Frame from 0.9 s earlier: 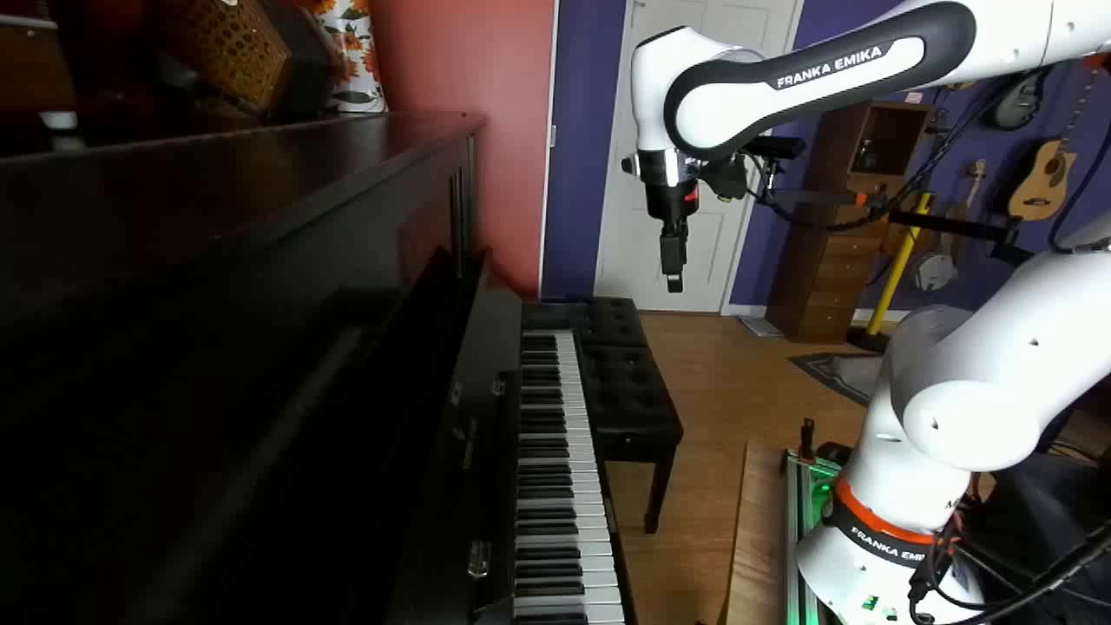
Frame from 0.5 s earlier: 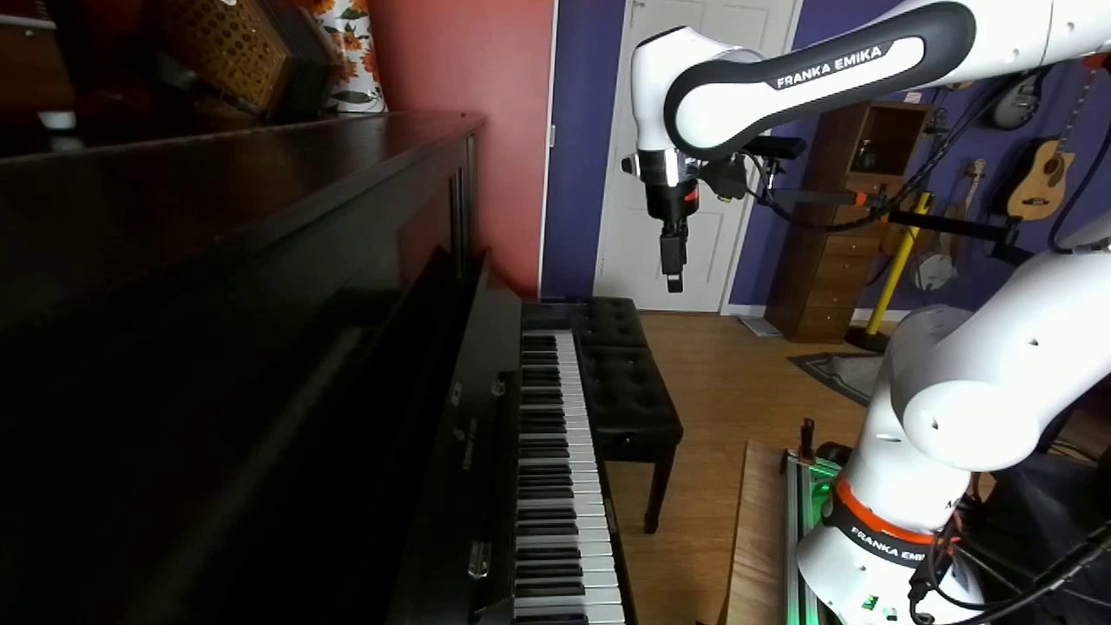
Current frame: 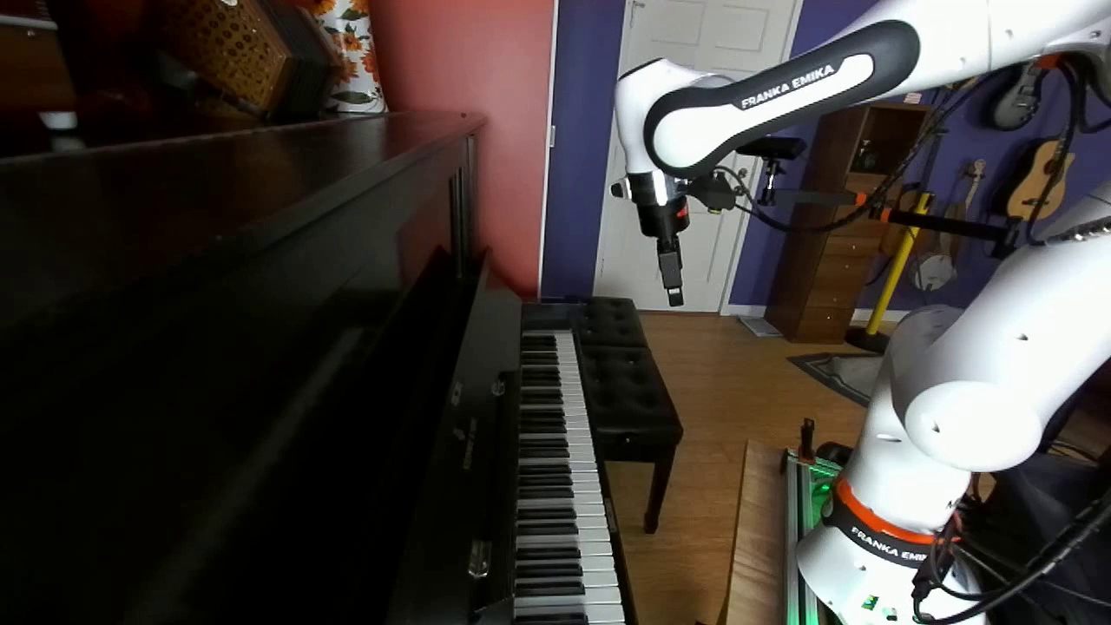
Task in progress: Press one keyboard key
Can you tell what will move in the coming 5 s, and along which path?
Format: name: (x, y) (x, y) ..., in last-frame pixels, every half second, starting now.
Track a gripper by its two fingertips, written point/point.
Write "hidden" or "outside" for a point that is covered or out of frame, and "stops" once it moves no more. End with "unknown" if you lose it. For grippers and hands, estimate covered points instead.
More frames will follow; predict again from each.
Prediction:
gripper: (676, 281)/(678, 305) (667, 312)/(682, 328) (665, 315)/(686, 327) (660, 314)/(681, 326) (626, 313)/(644, 333) (611, 337)/(625, 357) (608, 338)/(621, 358) (597, 353)/(605, 370) (591, 366)/(593, 371) (580, 374)/(580, 374) (573, 380)/(573, 381)

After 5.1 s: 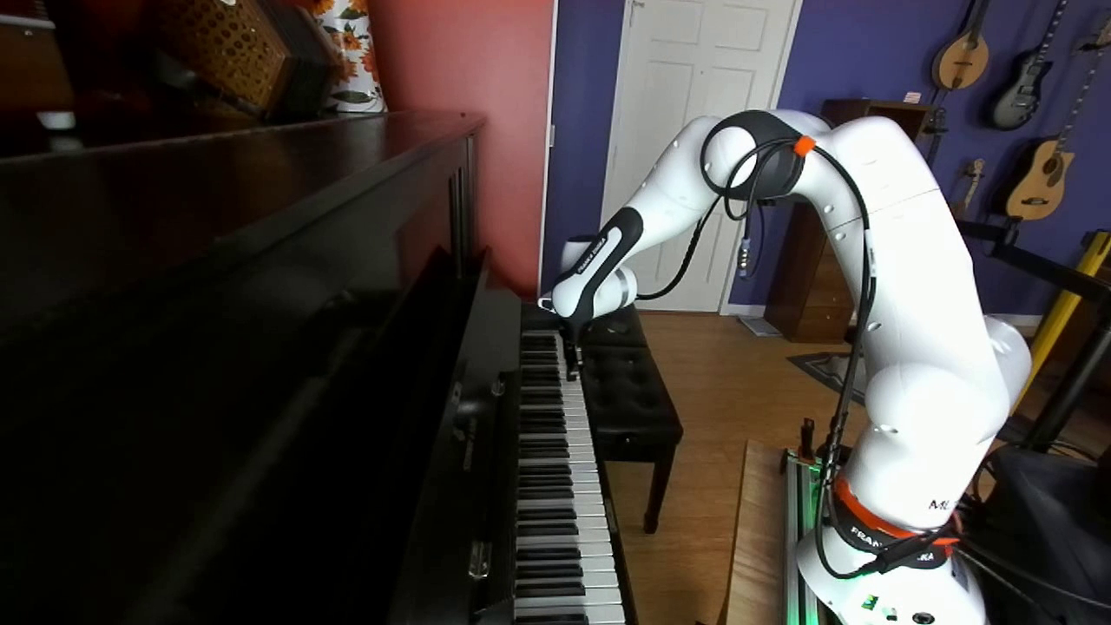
gripper: (572, 382)/(572, 382) (570, 385)/(570, 385) (569, 386)/(569, 386) (568, 387)/(568, 387) (568, 387)/(568, 387) (563, 381)/(563, 382) (554, 367)/(556, 371) (551, 351)/(558, 368) (549, 328)/(558, 351) (564, 297)/(569, 321) (578, 276)/(580, 300)

